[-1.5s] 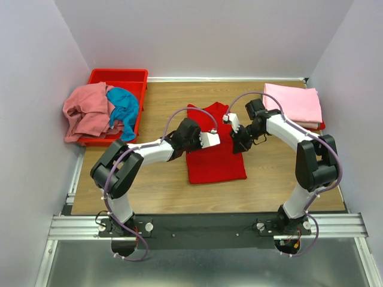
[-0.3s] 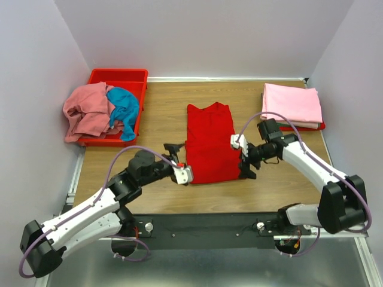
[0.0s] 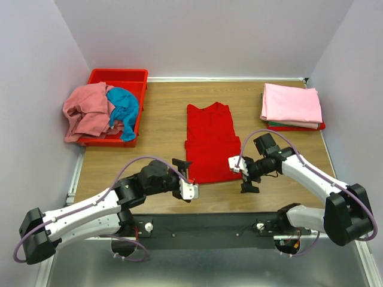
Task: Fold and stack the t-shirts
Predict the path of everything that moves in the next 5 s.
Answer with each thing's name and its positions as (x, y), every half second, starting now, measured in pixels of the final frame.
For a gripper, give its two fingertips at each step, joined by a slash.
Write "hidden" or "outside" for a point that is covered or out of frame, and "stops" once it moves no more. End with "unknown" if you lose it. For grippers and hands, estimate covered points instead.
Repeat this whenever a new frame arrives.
red t-shirt: (212, 145) (212, 145) (212, 144) (212, 144) (212, 144) (212, 144) (213, 147) (215, 150) (217, 153) (220, 156) (220, 149)
robot's left gripper: (192, 164)/(194, 186) (194, 174)/(193, 196) (199, 175)/(199, 187) (198, 178)/(198, 178) (198, 178)/(198, 178) (199, 179)/(199, 179) (200, 180)/(200, 180) (200, 181)/(200, 181) (201, 186)/(201, 186) (204, 188)/(204, 188) (204, 186)/(204, 186)
robot's right gripper: (240, 192)/(237, 172) (239, 186)/(238, 166) (239, 185)/(238, 165) (240, 187)/(238, 168) (232, 186)/(232, 171) (231, 174)/(231, 174) (233, 177)/(233, 177) (234, 180)/(234, 180) (236, 180)/(236, 180) (241, 183)/(241, 183) (241, 175)/(241, 175)

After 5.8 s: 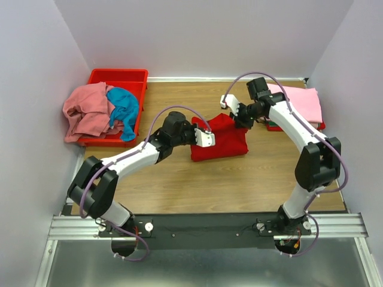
red t-shirt: (220, 138) (218, 129) (216, 124) stops
robot's left gripper: (200, 130)/(200, 130) (199, 116)/(199, 116) (198, 107)/(198, 107) (190, 88)/(200, 103) (154, 66)/(178, 74) (141, 119)/(164, 127) (140, 120)/(163, 128) (142, 120)/(164, 129) stops
robot's right gripper: (236, 126)/(236, 126) (233, 114)/(233, 114) (230, 106)/(230, 106) (229, 105)/(237, 96) (228, 106)/(244, 97) (230, 115)/(245, 106) (233, 112)/(249, 105) (232, 118)/(247, 113) (229, 122)/(243, 119) (223, 115)/(236, 114) (218, 119)/(223, 119)

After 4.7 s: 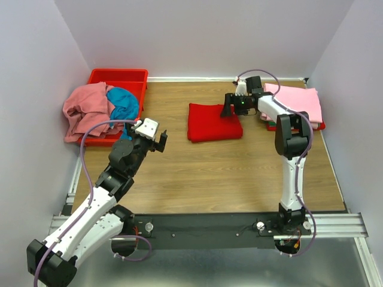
red t-shirt: (215, 123) (212, 125) (209, 128) (225, 120) (239, 113) (253, 108) (260, 99) (269, 93) (281, 90) (283, 94) (284, 94)
robot's right gripper: (220, 116)/(231, 115) (220, 120)/(220, 120) (220, 117)/(220, 117) (235, 105)/(235, 105) (246, 97)/(246, 97) (258, 90)/(258, 90) (267, 79)/(267, 79) (276, 74)/(276, 74) (292, 73)/(292, 73) (297, 75)/(297, 75) (307, 76)/(307, 76)

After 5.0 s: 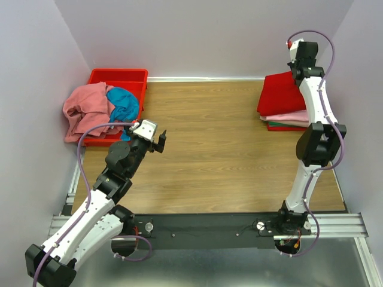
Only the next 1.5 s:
robot's left gripper: (143, 120)/(166, 129) (143, 120)/(166, 129) (143, 120)/(166, 129) (136, 119)/(159, 125)
robot's right gripper: (307, 76)/(307, 76) (306, 81)/(322, 74) (298, 82)/(320, 73) (272, 101)/(292, 94)

